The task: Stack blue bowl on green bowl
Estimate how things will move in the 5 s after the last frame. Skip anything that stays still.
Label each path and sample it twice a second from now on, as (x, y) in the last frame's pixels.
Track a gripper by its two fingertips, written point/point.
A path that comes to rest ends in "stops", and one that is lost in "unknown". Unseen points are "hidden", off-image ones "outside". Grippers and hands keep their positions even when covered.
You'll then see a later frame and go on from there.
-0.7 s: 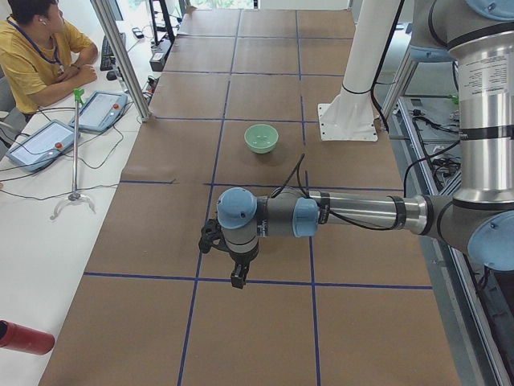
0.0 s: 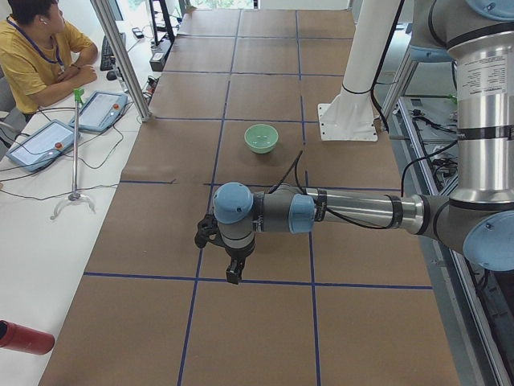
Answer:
blue bowl: hidden hidden hidden (247, 220) (247, 220) (248, 210) (249, 196) (250, 182) (254, 164) (258, 146) (262, 128)
robot gripper: (232, 283)/(238, 266) (235, 268)/(240, 252) (238, 253)/(242, 238) (242, 240)/(244, 227) (247, 239)/(248, 231) (250, 228)/(250, 222) (251, 213)/(251, 208) (252, 198)/(252, 193) (257, 180)/(257, 175) (263, 160)/(262, 156) (269, 141)/(267, 137)

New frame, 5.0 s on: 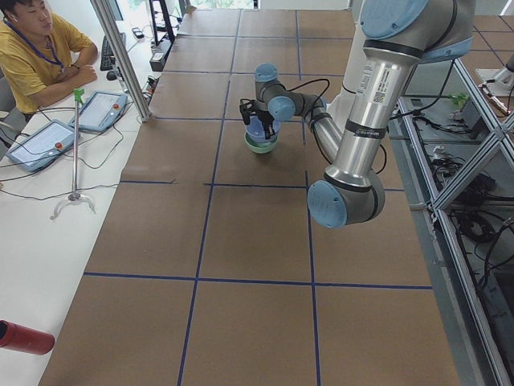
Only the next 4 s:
robot gripper: (269, 141)/(267, 137) (267, 143)/(266, 138) (266, 146)/(264, 140) (266, 146)/(263, 136) (248, 190)/(249, 177) (227, 240)/(234, 225) (221, 270)/(230, 253) (226, 283)/(233, 266) (231, 296)/(237, 278)

